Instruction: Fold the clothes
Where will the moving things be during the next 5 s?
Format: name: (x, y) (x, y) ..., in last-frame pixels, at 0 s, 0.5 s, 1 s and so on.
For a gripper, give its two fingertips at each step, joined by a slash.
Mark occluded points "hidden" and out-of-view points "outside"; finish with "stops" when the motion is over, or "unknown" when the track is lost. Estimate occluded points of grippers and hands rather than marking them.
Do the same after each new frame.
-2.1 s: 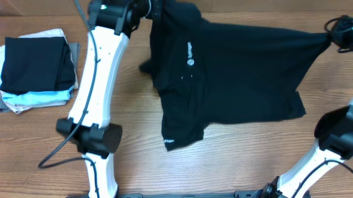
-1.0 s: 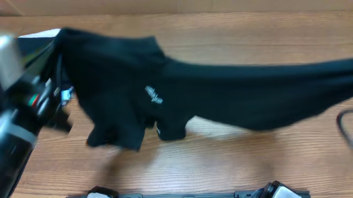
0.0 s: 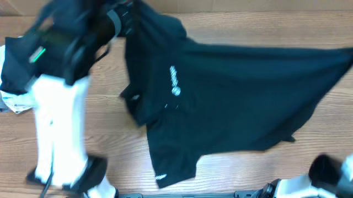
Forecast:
black polo shirt with white logo: (220, 96) (221, 89) stops
robot's left gripper: (134, 8)/(134, 8) (163, 16)/(163, 16) (170, 19)/(170, 19) (163, 12)/(170, 12) (158, 32)/(158, 32) (159, 37)/(159, 37) (165, 44)/(165, 44) (160, 49)/(160, 49) (184, 19)/(184, 19) (182, 35)/(182, 35) (168, 33)/(168, 33)
robot's right gripper: (348, 50)/(348, 50) (293, 51)/(293, 51) (287, 38)/(289, 39) (285, 33)/(298, 39) (294, 36)/(294, 36) (286, 47)/(287, 47) (285, 50)/(285, 50) (285, 50)/(285, 50) (285, 51)/(285, 51) (281, 47)/(281, 47) (281, 47)/(282, 47)

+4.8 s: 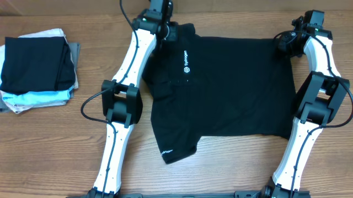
robot's left gripper: (170, 34)/(170, 34) (168, 33)/(168, 33) (166, 35)/(166, 35) (167, 38)/(167, 38) (182, 33)/(182, 33) (187, 22)/(187, 22) (190, 28)/(190, 28) (189, 34)/(189, 34) (195, 30)/(195, 30) (190, 23)/(190, 23) (149, 5)/(154, 5)
robot's right gripper: (279, 48)/(279, 48) (285, 43)/(286, 44) (280, 38)/(288, 42) (272, 48)/(291, 61) stops

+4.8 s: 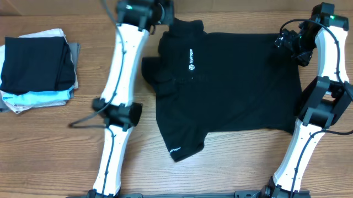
robot's left gripper: (162, 11)/(164, 11) (138, 15)/(147, 14) (125, 36)/(139, 36) (128, 73)/(142, 73) (131, 74)/(146, 73) (127, 75)/(144, 74) (147, 113)/(161, 113) (166, 151)/(181, 152) (166, 158)/(181, 156) (167, 159)/(183, 156) (175, 158)/(175, 158)
robot's right gripper: (271, 48)/(291, 62) (268, 45)/(286, 58) (300, 45)/(320, 64) (336, 74)/outside (309, 109)/(319, 128) (299, 115)/(307, 139) (292, 114)/(301, 138) (294, 113)/(302, 136) (294, 112)/(302, 136) (294, 112)/(303, 137) (293, 115)/(303, 140)

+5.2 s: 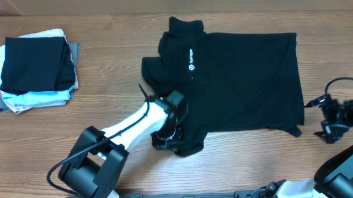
black polo shirt with white logo: (224, 84) (229, 78) (234, 71) (233, 68) (232, 65) (231, 65) (231, 65) (231, 65) (231, 65) (229, 59) (220, 52)
robot's left gripper: (175, 151)/(175, 151) (198, 87)/(198, 87) (204, 68)/(204, 68) (200, 59)/(201, 59) (184, 46)/(185, 46) (183, 44)/(185, 44) (182, 45)/(185, 45) (184, 45)/(184, 45) (183, 45)/(184, 45) (178, 41)/(179, 41) (161, 12)/(162, 12)
robot's right gripper: (303, 108)/(314, 133) (294, 102)/(304, 127) (277, 105)/(285, 126) (279, 107)/(288, 124) (281, 106)/(291, 122) (271, 110)/(279, 123) (264, 110)/(271, 119) (261, 116)/(265, 123) (263, 116)/(265, 119) (273, 110)/(273, 110) (309, 64)/(309, 64)

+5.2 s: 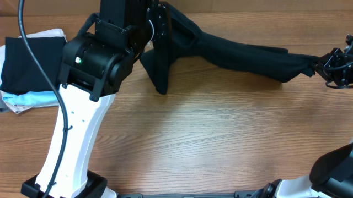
black polo shirt with white logo: (215, 50) (216, 43) (207, 56) (194, 87) (191, 100) (198, 72) (198, 22) (200, 18) (208, 49) (220, 60) (228, 69)
robot's left gripper: (157, 8)/(158, 8) outside outside (40, 35)/(40, 35) (32, 49)/(32, 49) outside outside (100, 5)/(101, 5) (122, 53)/(123, 52) (161, 63)/(161, 63) (170, 102)/(170, 102)
robot's right gripper: (309, 64)/(309, 64) (342, 44)/(342, 44) outside outside outside outside outside (309, 3)/(309, 3) (287, 69)/(287, 69) (299, 95)/(299, 95) (309, 107)/(309, 107)

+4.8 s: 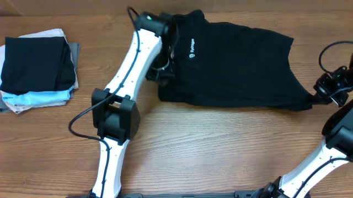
black polo shirt with white logo: (226, 66) (232, 74) (240, 87) (241, 91) stops
robot's left gripper: (166, 87)/(167, 87) (175, 121)/(175, 122) (169, 142)/(169, 142) (164, 143)/(171, 145) (182, 84)/(192, 86) (156, 71)/(159, 71) (167, 84)/(168, 84) (143, 91)/(143, 91) (134, 86)/(134, 86) (143, 76)/(151, 76) (149, 75)/(158, 75)
robot's right gripper: (308, 104)/(308, 104) (316, 114)/(316, 114) (331, 125)/(331, 125) (328, 115)/(342, 131) (315, 89)/(325, 103) (301, 84)/(313, 96) stops

